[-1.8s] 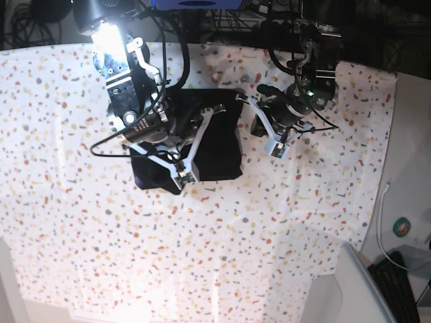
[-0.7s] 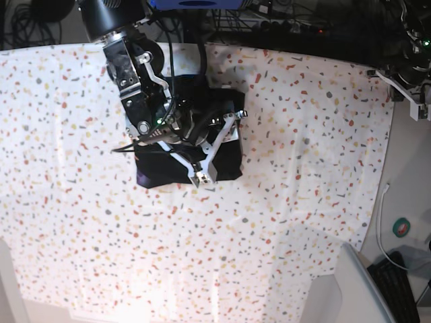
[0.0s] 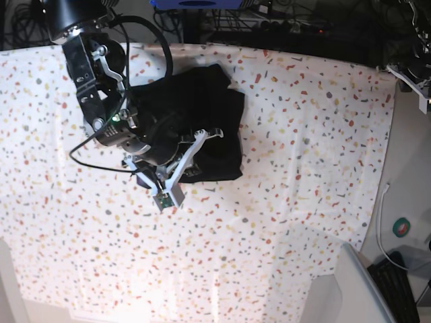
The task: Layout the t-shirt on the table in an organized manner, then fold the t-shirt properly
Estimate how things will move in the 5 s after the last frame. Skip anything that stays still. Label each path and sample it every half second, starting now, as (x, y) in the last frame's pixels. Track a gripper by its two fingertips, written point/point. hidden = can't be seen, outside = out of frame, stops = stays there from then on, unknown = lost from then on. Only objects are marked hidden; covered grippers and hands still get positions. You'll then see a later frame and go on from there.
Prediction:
black t-shirt: (187, 129) (187, 129) (187, 129) (187, 129) (187, 129) (187, 129) (188, 131) (189, 134) (188, 137) (187, 141) (187, 144)
robot's left gripper: (403, 89)/(403, 89) (385, 88)/(385, 88) (332, 93)/(332, 93) (330, 75)/(330, 75) (317, 140)/(317, 140) (251, 182)/(225, 183) (218, 178)/(204, 177) (217, 195)/(214, 195) (216, 201)/(214, 201) (206, 200)/(204, 200) (211, 209)/(204, 210)
robot's right gripper: (196, 175)/(196, 175) (220, 177)/(220, 177) (211, 189)/(211, 189) (110, 148)/(110, 148) (110, 136)/(110, 136) (111, 123)/(110, 123) (110, 119)/(110, 119) (110, 121)/(110, 121) stops

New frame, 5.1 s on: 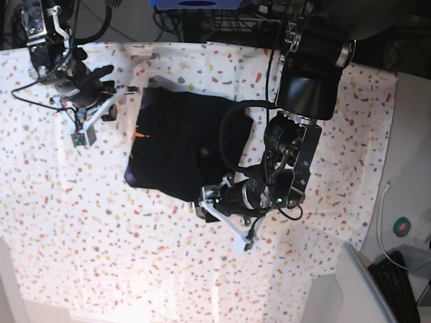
black t-shirt: (187, 145) (187, 145) (188, 146) (187, 142) (194, 124) (189, 113) (192, 126) (193, 120) stops
robot's left gripper: (219, 210)/(201, 212) (246, 177)/(215, 178) (248, 166)/(218, 169) (228, 162)/(226, 161) (216, 165)/(215, 162) (177, 160)/(177, 157) (186, 176)/(186, 173) (193, 174)/(191, 165) (199, 221)/(187, 189) (196, 110)/(196, 109) (221, 86)/(221, 86)
robot's right gripper: (111, 122)/(111, 122) (111, 118)/(111, 118) (112, 120)/(111, 120) (106, 122)/(106, 122) (75, 124)/(75, 124) (77, 117)/(77, 117) (78, 117)/(78, 117) (78, 117)/(78, 117) (93, 114)/(93, 114) (154, 85)/(154, 85) (167, 64)/(167, 64)

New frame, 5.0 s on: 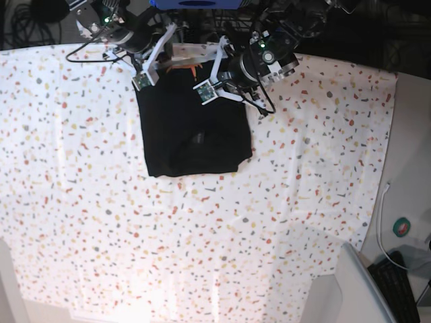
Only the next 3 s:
robot's left gripper: (221, 86)/(221, 86) (221, 105)/(220, 105) (230, 124)/(229, 124) (263, 24)/(263, 23) outside outside outside
robot's right gripper: (167, 64)/(167, 64) (175, 77)/(175, 77) (166, 84)/(165, 84) (81, 38)/(81, 39) outside outside outside

